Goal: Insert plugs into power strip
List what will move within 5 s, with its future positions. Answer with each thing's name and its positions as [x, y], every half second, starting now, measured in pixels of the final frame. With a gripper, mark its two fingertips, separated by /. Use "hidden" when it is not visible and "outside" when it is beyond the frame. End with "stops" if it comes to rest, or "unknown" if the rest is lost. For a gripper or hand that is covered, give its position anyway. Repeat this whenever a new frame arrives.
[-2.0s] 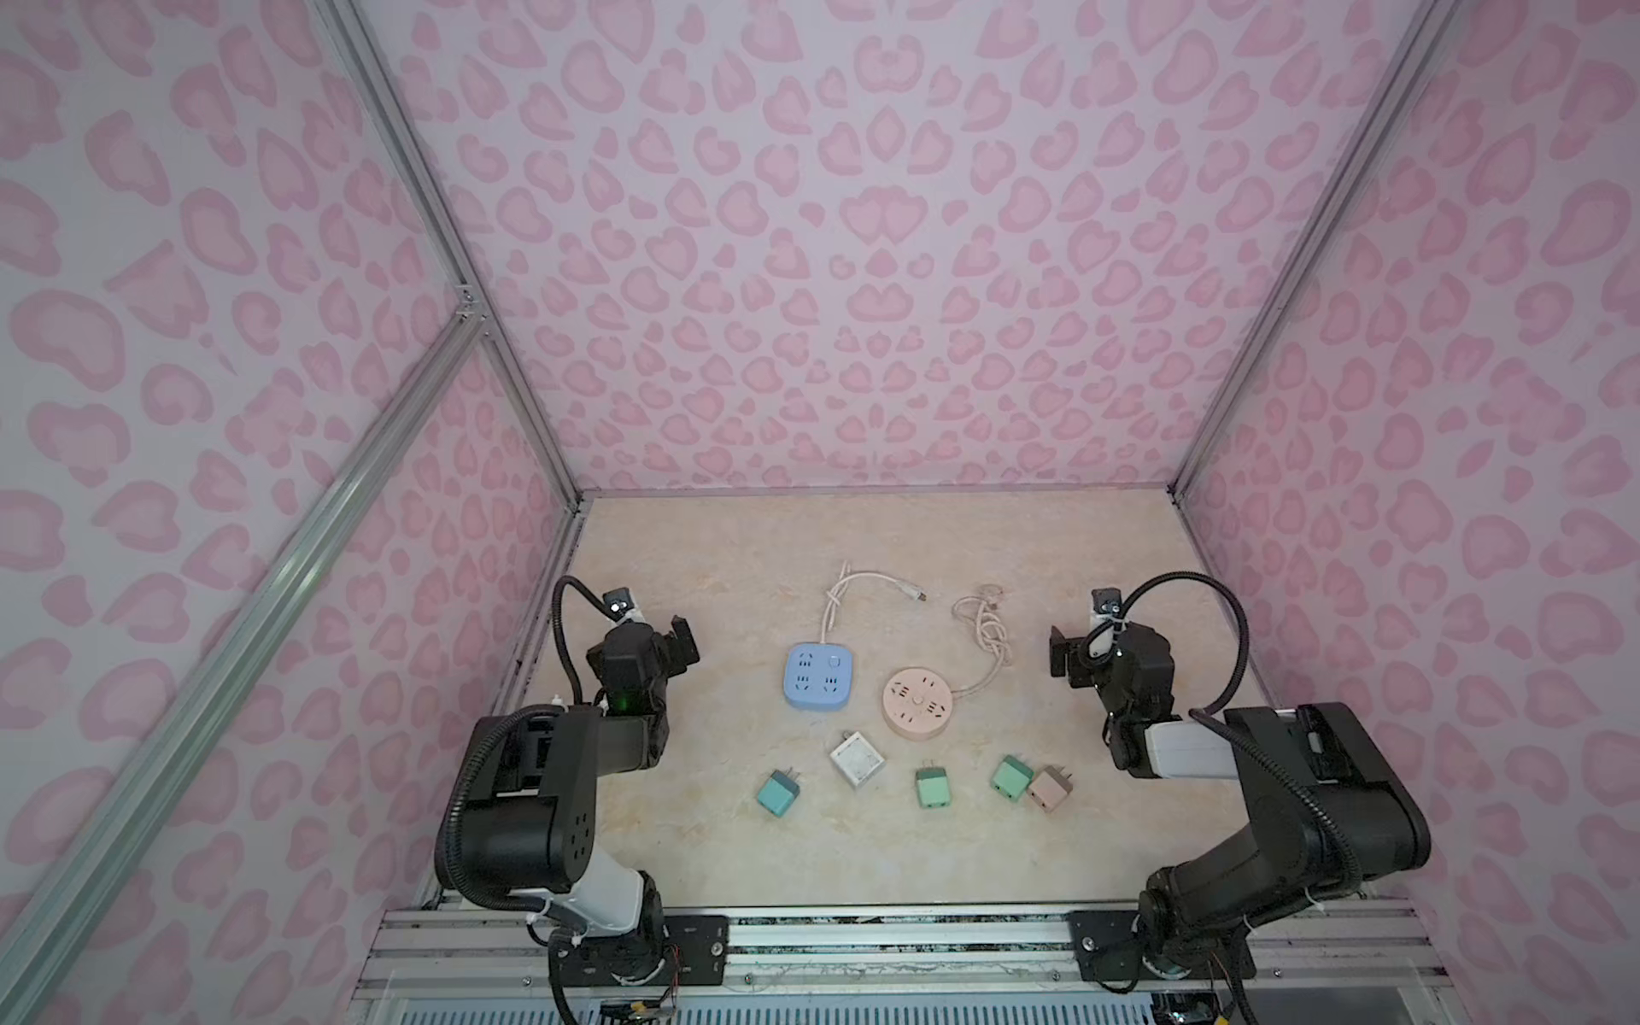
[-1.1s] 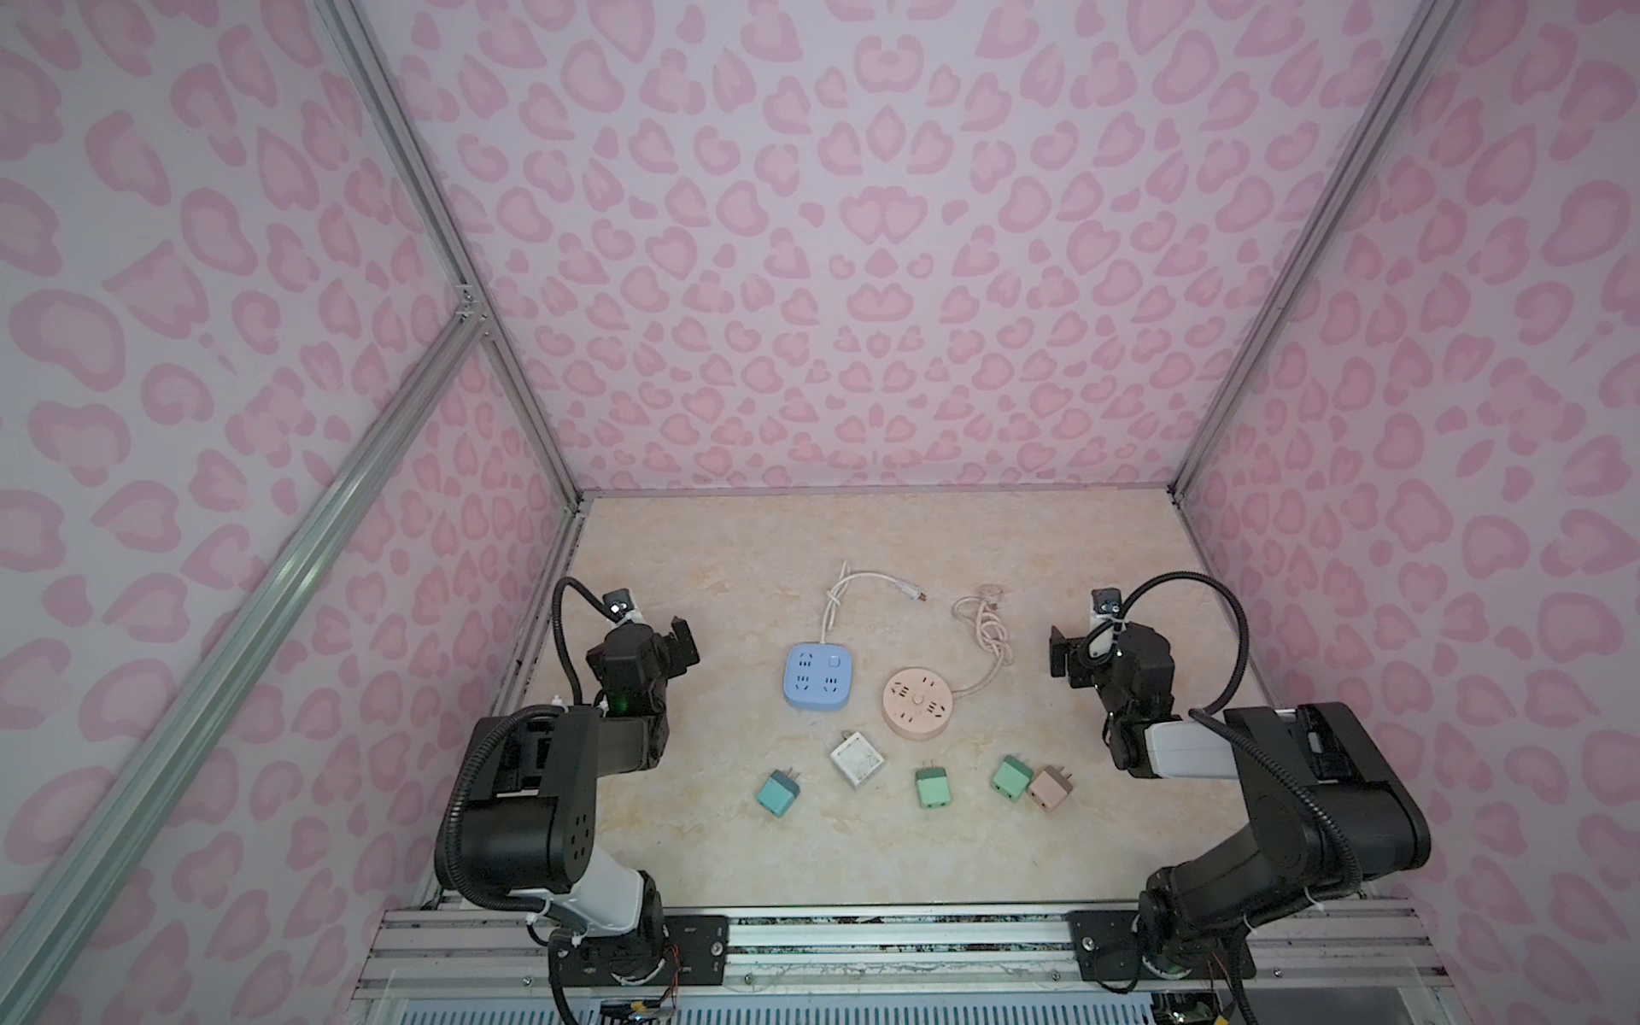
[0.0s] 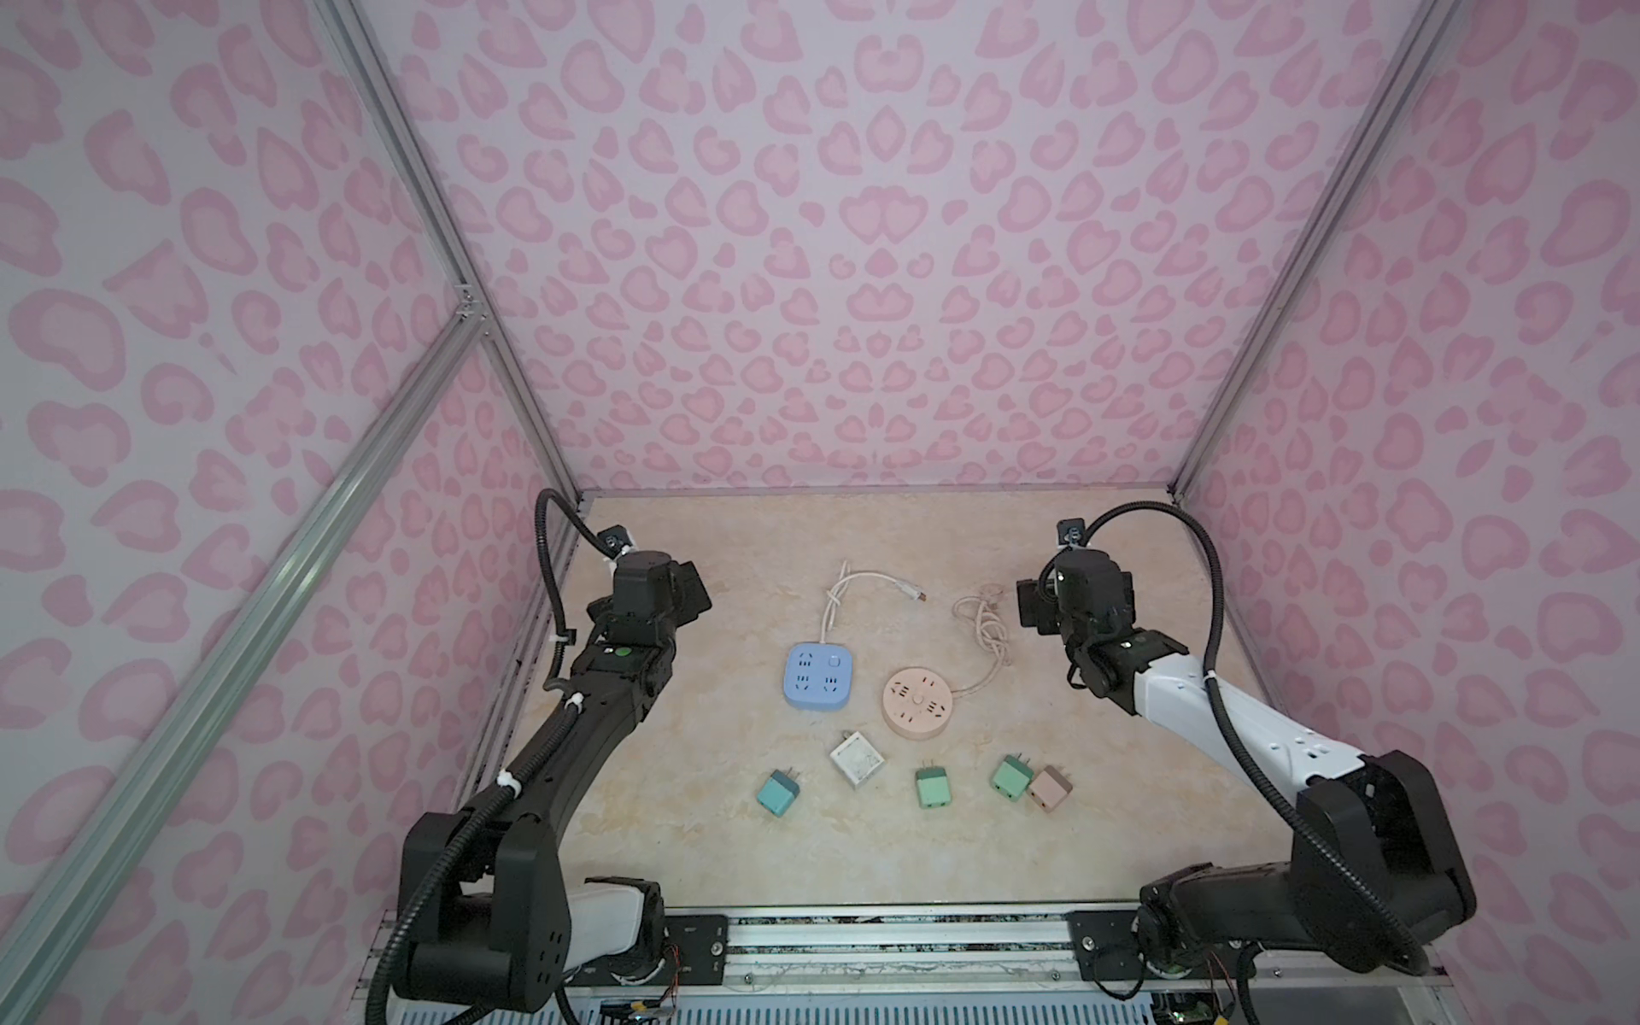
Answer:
robot's left gripper: [622, 598]/[685, 572] [678, 643]/[740, 617] [698, 687]/[759, 664] [710, 688]/[771, 667] [713, 689]/[774, 668] [716, 690]/[776, 671] [721, 692]/[781, 674] [724, 691]/[783, 674] [724, 693]/[784, 676] [725, 693]/[784, 675] [737, 692]/[795, 674]
robot's right gripper: [1033, 583]/[1102, 577] [1017, 683]/[1058, 682] [1048, 727]/[1065, 728] [1056, 734]/[1057, 734] [1055, 735]/[1057, 735] [1047, 743]/[1086, 751] [1049, 785]/[1086, 790] [1042, 802]/[1072, 807] [1054, 802]/[1081, 808] [1059, 782]/[1087, 789] [1050, 773]/[1086, 778]

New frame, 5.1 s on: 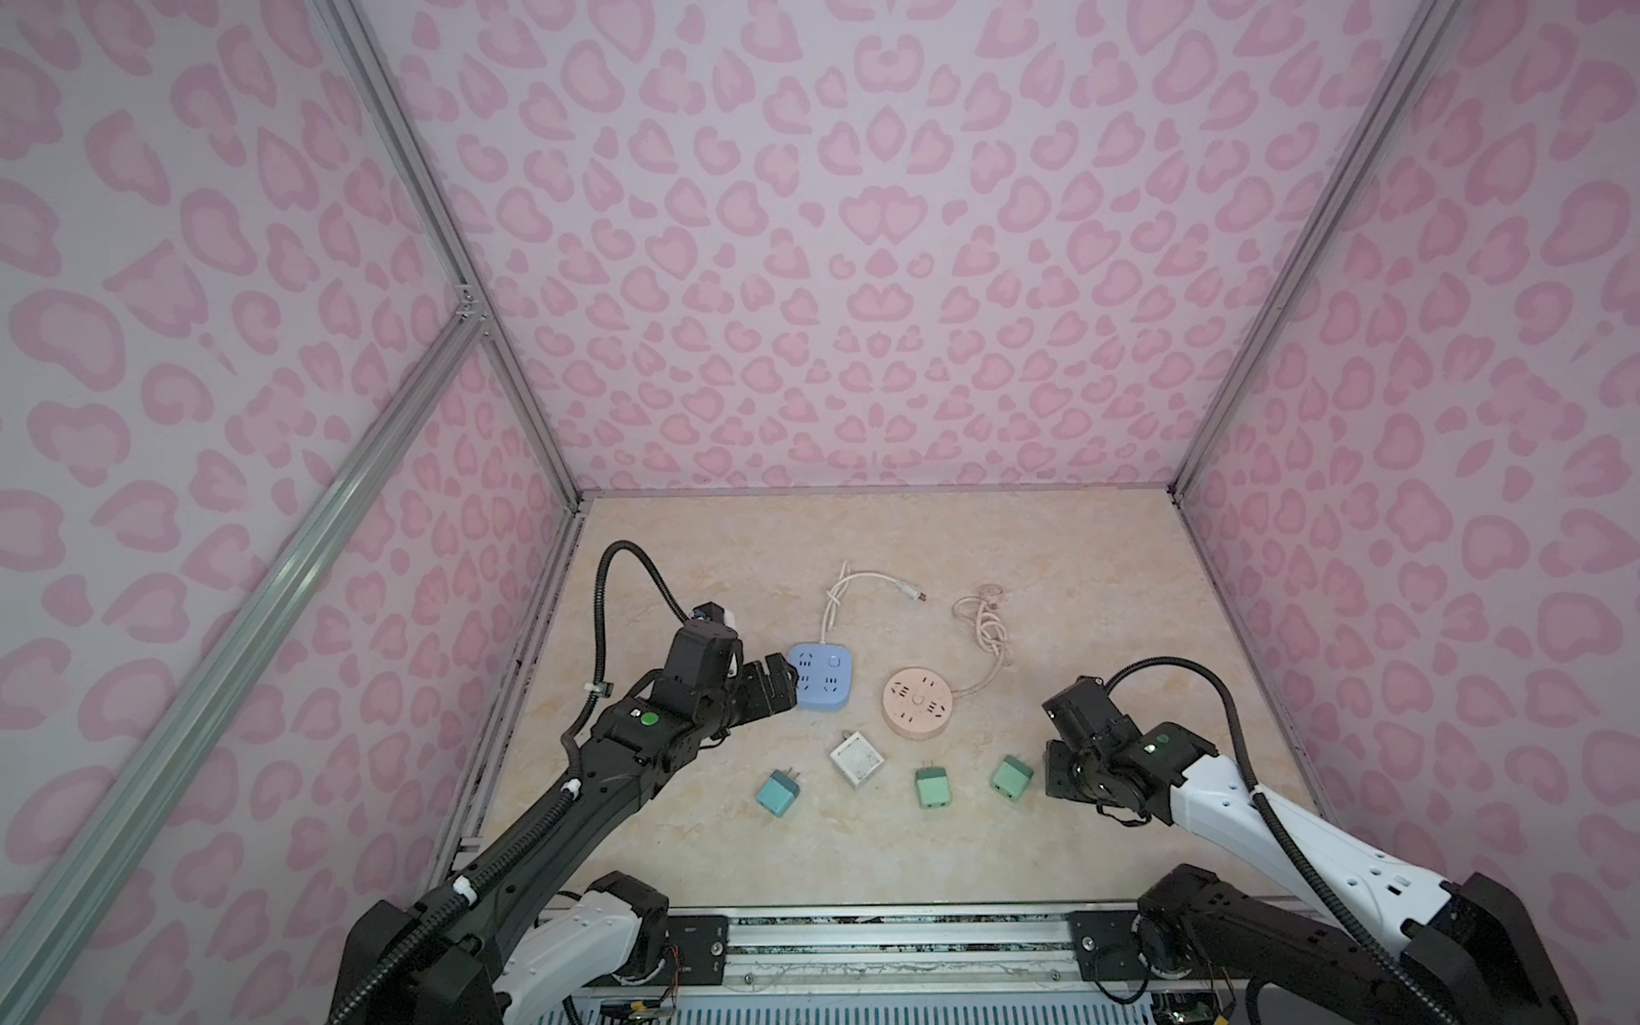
pink plug adapter: hidden hidden hidden hidden hidden hidden [887, 748] [876, 738] [869, 730] stops
robot's left gripper: [739, 692]/[796, 674] [743, 693]/[800, 675] [745, 694]/[803, 676] [749, 694]/[806, 676] [753, 696]/[809, 679] [781, 694]/[828, 678] [839, 694]/[866, 687] [862, 699]/[863, 698] [852, 704]/[869, 700] stops
robot's right gripper: [1048, 772]/[1084, 777] [1043, 771]/[1073, 775] [1043, 765]/[1070, 768] [1041, 761]/[1068, 764] [1039, 757]/[1066, 759] [962, 737]/[987, 728] [886, 768]/[907, 751] [874, 756]/[896, 740] [866, 750]/[888, 734] stops

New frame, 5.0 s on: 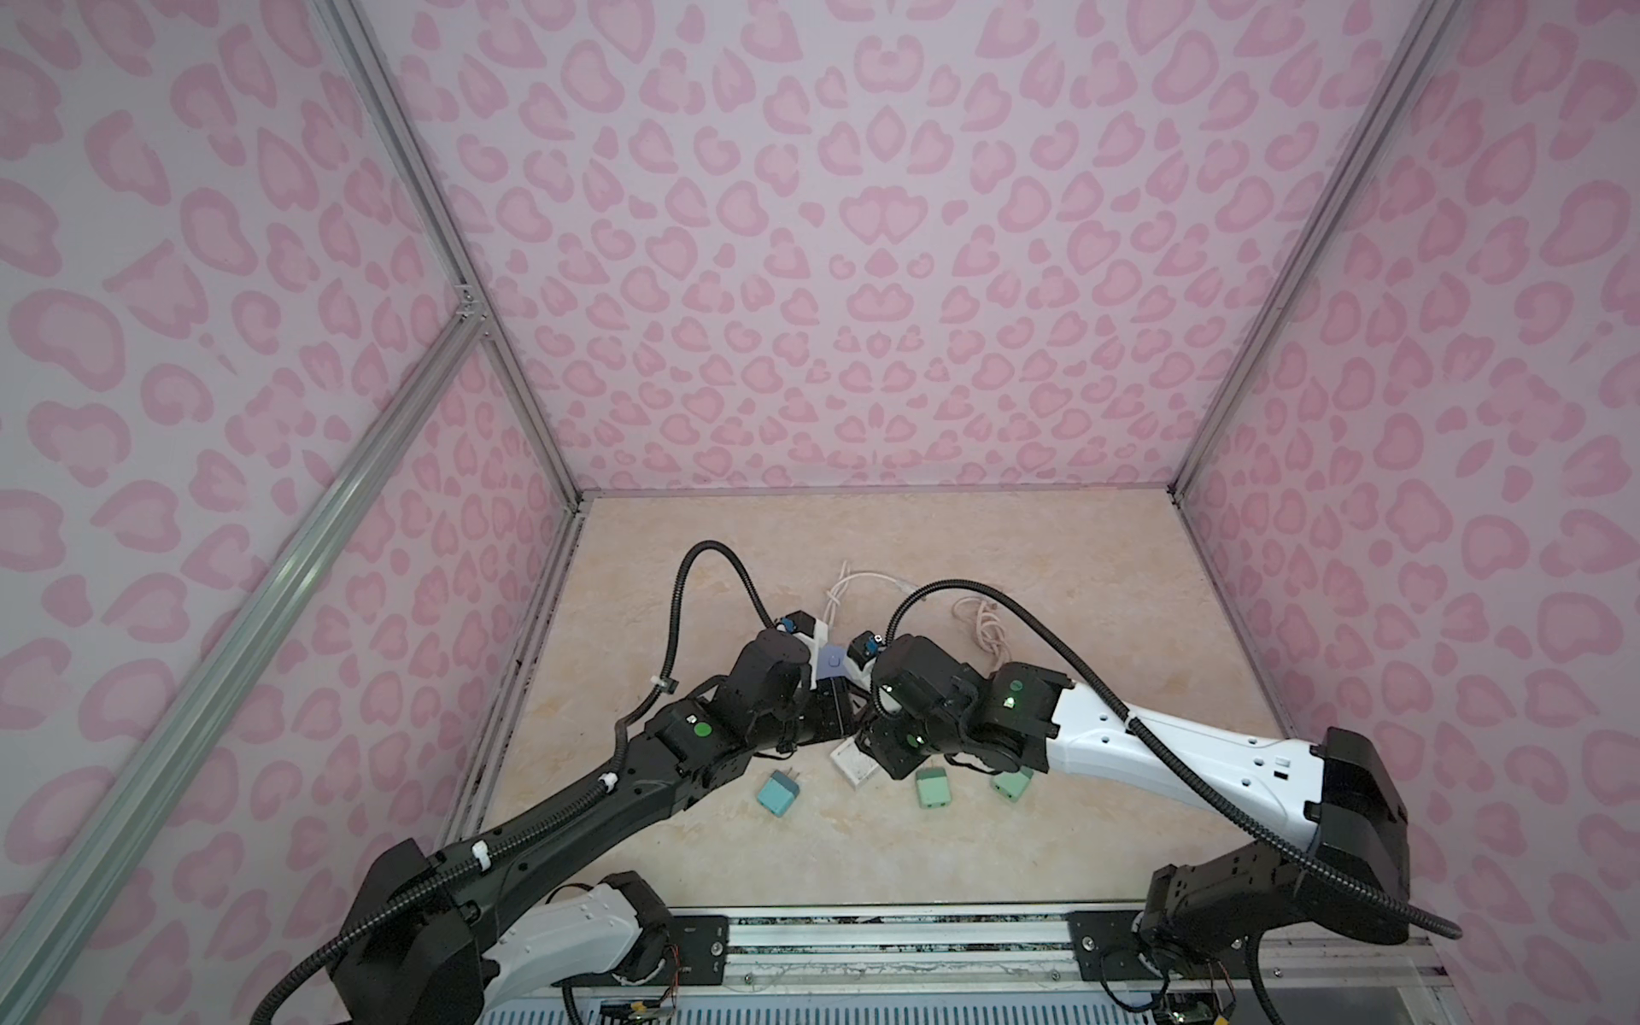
pink plug adapter: [866, 723] [866, 717] [866, 715] [868, 715] [869, 715] [870, 715] [867, 712] [866, 697] [869, 676] [876, 669] [886, 665]
robot's left gripper: [854, 708]/[875, 703] [855, 711]/[879, 705] [861, 712]/[883, 707] [865, 715]/[886, 709] [872, 712]/[886, 709] [874, 711]/[887, 708] [864, 708]/[878, 703] [858, 689]/[864, 675] [856, 675]/[860, 658] [864, 670]/[867, 653] [875, 665]/[877, 648]
robot's right gripper: [860, 741]/[881, 725] [864, 739]/[885, 723] [862, 743]/[882, 727] [867, 741]/[886, 724] [869, 737]/[889, 721] [872, 735]/[891, 720] [874, 731]/[906, 708] [898, 700]/[927, 689] [904, 669]/[924, 673] [887, 683]/[910, 677] [886, 693]/[912, 682]

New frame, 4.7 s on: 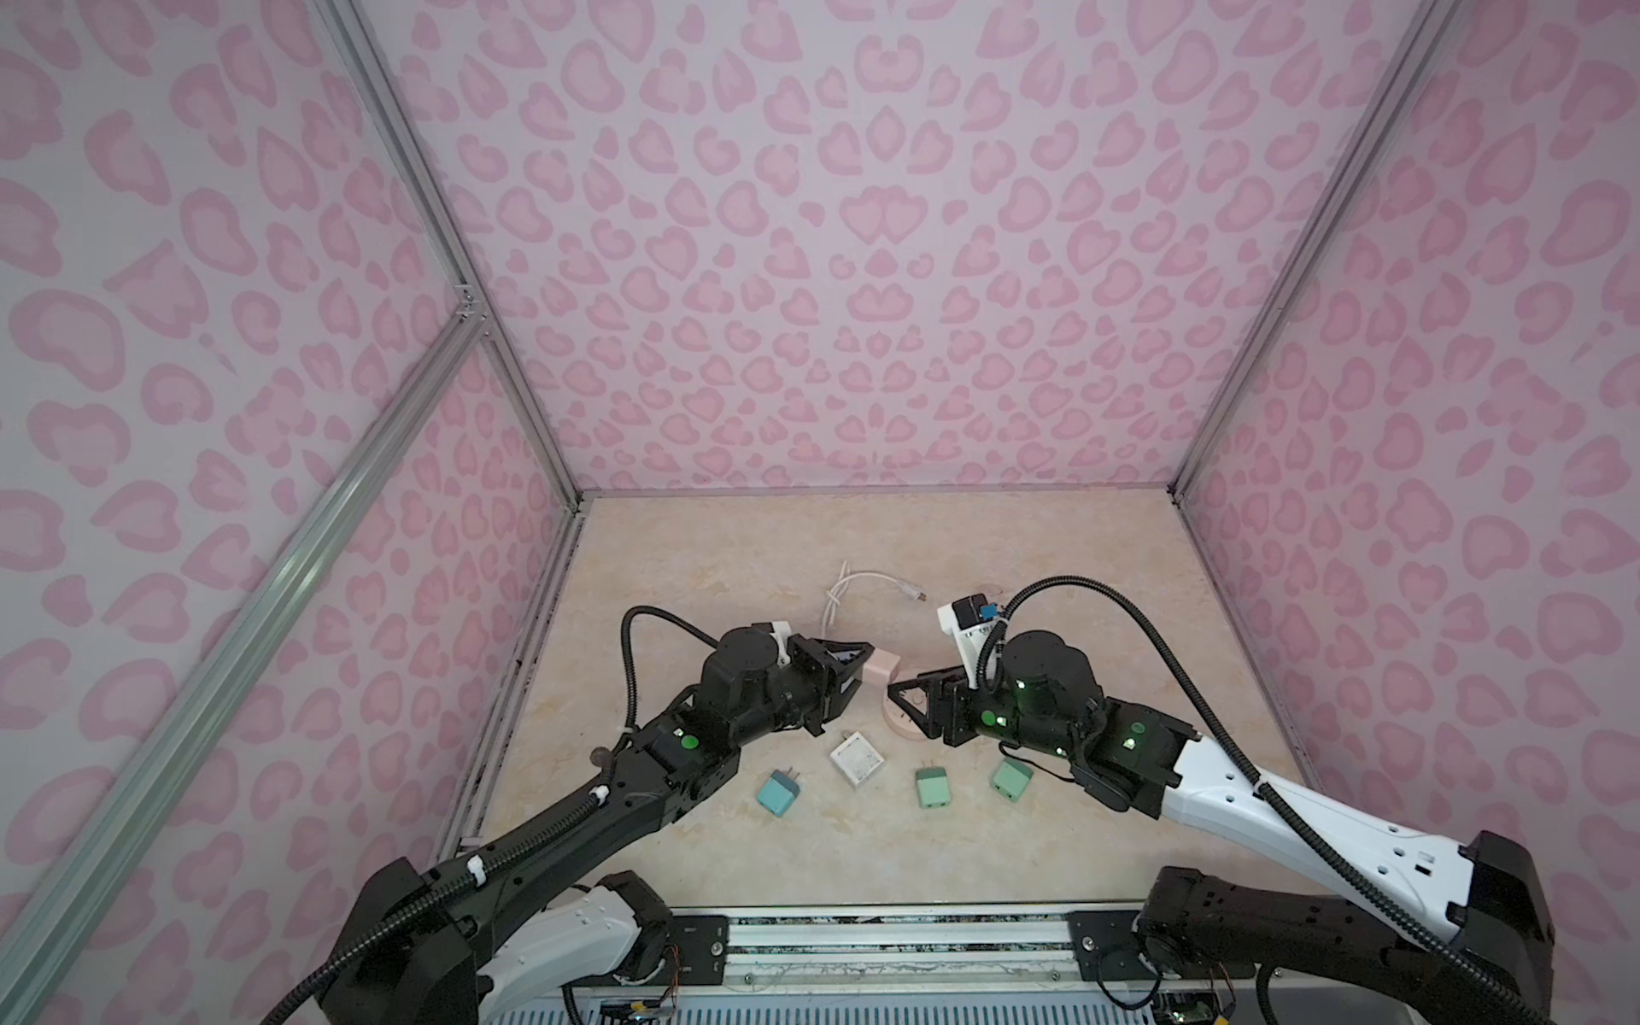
pink plug adapter: [881, 666] [889, 665] [896, 665] [899, 666] [903, 668] [911, 673] [919, 677] [903, 691] [907, 684] [918, 680] [922, 679]
robot's left gripper: [869, 666]/[871, 649] [880, 666]/[882, 649] [887, 667]/[889, 650] [890, 669]/[892, 652] [892, 671]/[894, 654] [798, 669]/[819, 628] [786, 682]/[819, 651] [864, 658]/[888, 629] [900, 678]/[921, 653] [914, 679]/[933, 656] [919, 677]/[934, 658]
robot's right gripper: [888, 691]/[914, 682] [883, 689]/[910, 676] [883, 683]/[906, 671] [885, 680]/[908, 668] [893, 683]/[908, 674] [912, 682]/[930, 677] [925, 681]/[944, 678] [904, 704]/[922, 698] [903, 686]/[920, 681] [914, 685]/[931, 681] [918, 686]/[936, 683]

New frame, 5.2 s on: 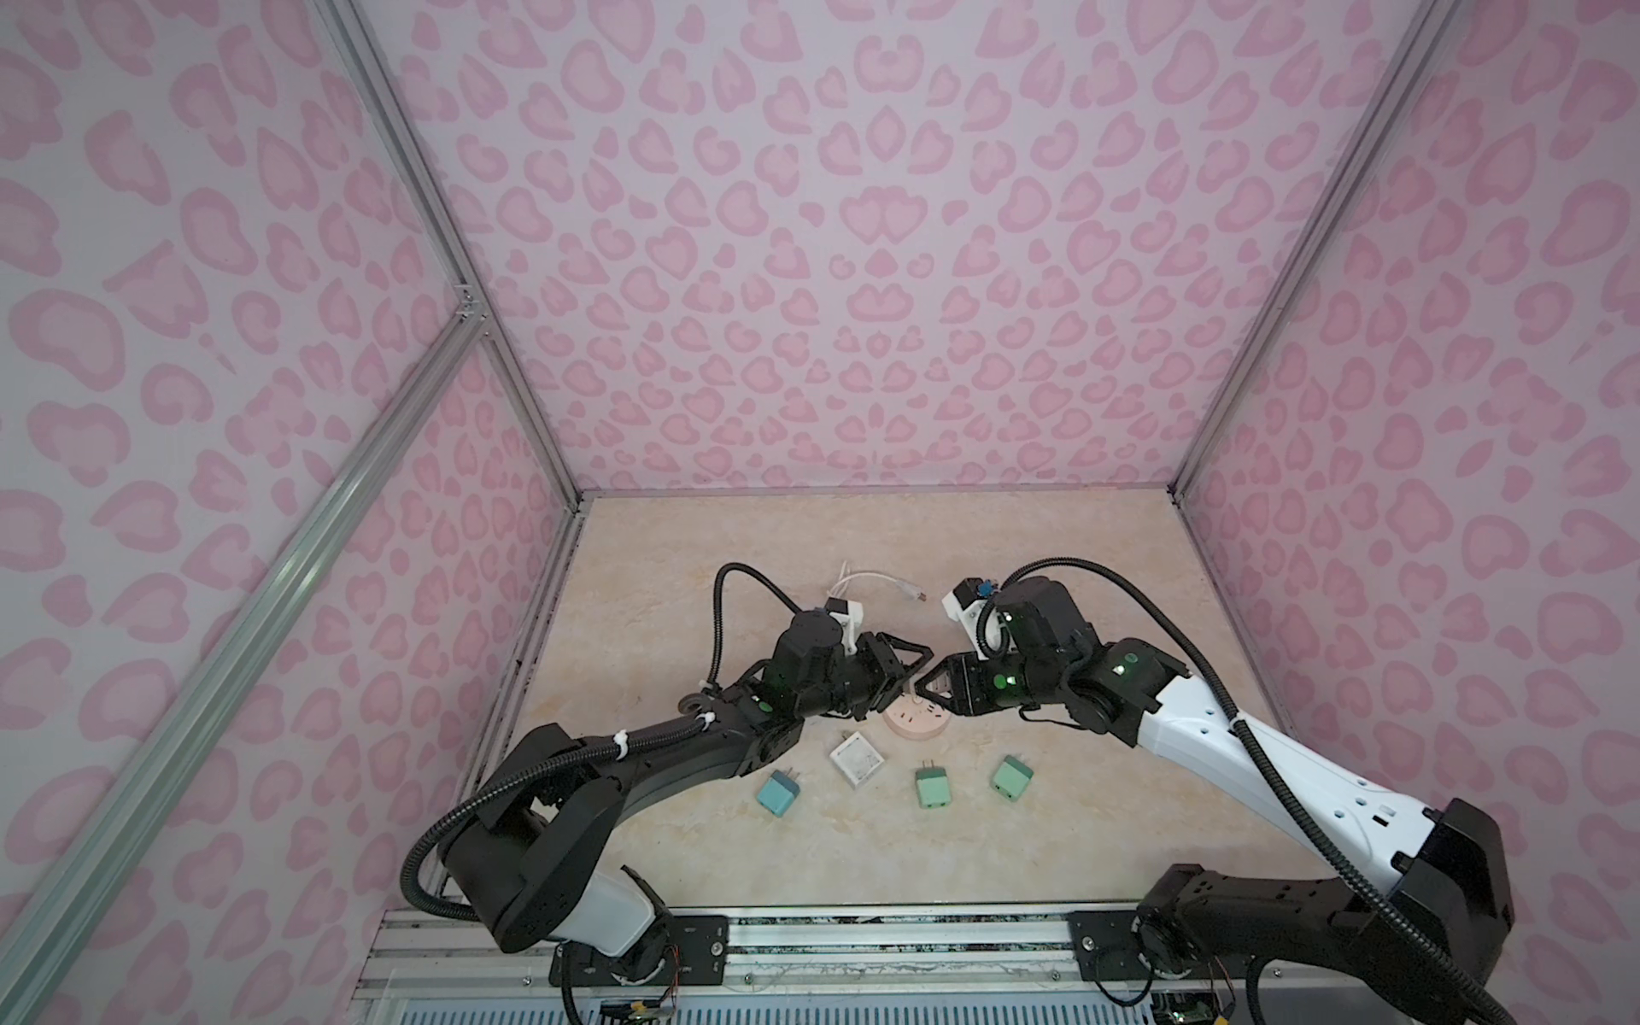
pink plug adapter: [922, 679] [922, 676] [930, 661] [959, 687] [979, 702] [968, 679] [957, 655] [945, 641] [935, 644] stops
robot's left gripper: [921, 675]/[933, 658] [918, 679]/[930, 661] [894, 683]/[912, 662] [869, 691]/[893, 673] [870, 709]/[893, 691] [894, 719]/[916, 702] [916, 731]/[937, 714] [883, 684]/[907, 666] [829, 678]/[853, 660] stops
robot's right gripper: [920, 684]/[938, 681] [920, 682]/[938, 680] [931, 660]/[950, 661] [970, 658]/[993, 663] [976, 706]/[997, 714] [964, 688]/[985, 696] [956, 651]/[976, 659] [946, 642]/[968, 647] [922, 635]/[944, 642] [924, 648]/[945, 655] [923, 650]/[944, 657]

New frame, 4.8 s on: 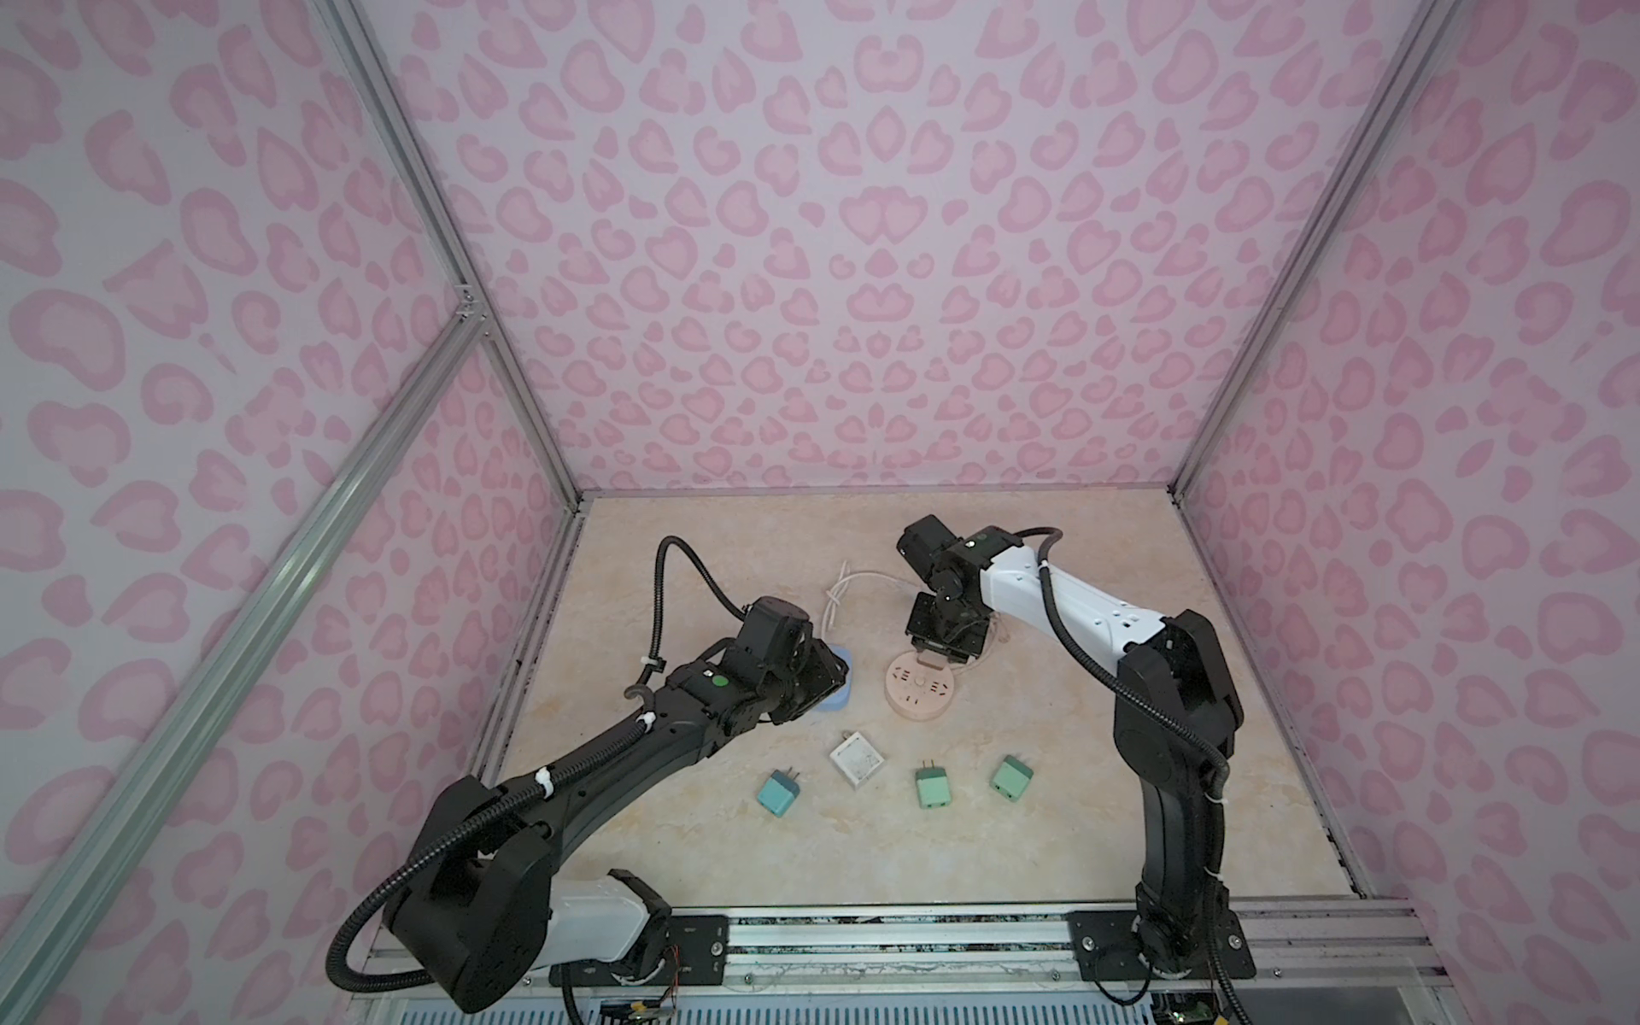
round pink power strip: [920, 684] [920, 684] [919, 690] [918, 695] [917, 700] [917, 701] [934, 698] [944, 696] [946, 698] stops
robot's right gripper: [923, 649]/[944, 657] [921, 648]/[942, 656] [918, 645]/[939, 652] [911, 658]/[933, 663] [906, 669]/[928, 673] [904, 678]/[926, 682] [910, 666]/[932, 665] [922, 663]/[944, 658] [931, 665]/[953, 663] [938, 667]/[960, 667] [940, 671]/[978, 670]

